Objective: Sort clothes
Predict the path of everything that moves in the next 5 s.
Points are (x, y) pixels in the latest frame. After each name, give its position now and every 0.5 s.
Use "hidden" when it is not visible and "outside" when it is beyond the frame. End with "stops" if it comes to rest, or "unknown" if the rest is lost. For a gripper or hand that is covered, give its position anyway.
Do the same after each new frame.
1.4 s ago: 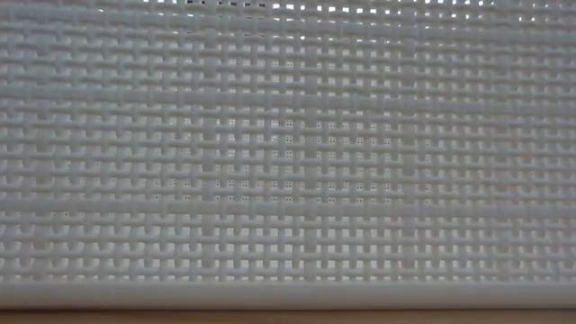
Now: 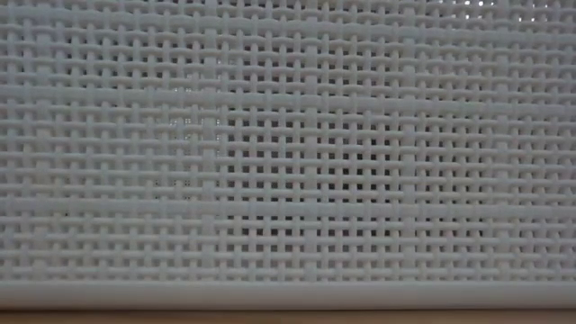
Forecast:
white woven plastic basket: (288, 148) (288, 148) (291, 145) (288, 144) (288, 144) (288, 144) (288, 144) (287, 143) (291, 131) (307, 36) (300, 47)

